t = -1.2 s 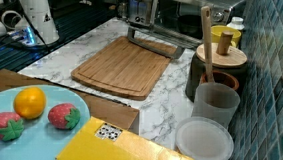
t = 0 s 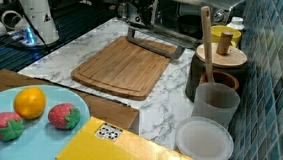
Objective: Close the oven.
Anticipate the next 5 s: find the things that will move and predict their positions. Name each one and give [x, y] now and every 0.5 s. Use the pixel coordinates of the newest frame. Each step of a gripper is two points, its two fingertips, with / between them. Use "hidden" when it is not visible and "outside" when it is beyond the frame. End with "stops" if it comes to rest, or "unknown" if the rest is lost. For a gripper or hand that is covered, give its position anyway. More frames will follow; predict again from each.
toaster oven door: [162, 40] [162, 40] [162, 40] [162, 40] [162, 40] [162, 40] [162, 40] [162, 40] [162, 40] [164, 35] [167, 28]
robot gripper: [148, 25]/[144, 22] [145, 35]/[142, 32] [142, 45]/[139, 42] [143, 50]/[141, 47] [147, 51]/[144, 48] [150, 51]/[147, 48] [150, 46]/[147, 43] [152, 44]/[149, 42] [155, 44]/[152, 42] [158, 37]/[155, 35] [163, 25]/[159, 24]

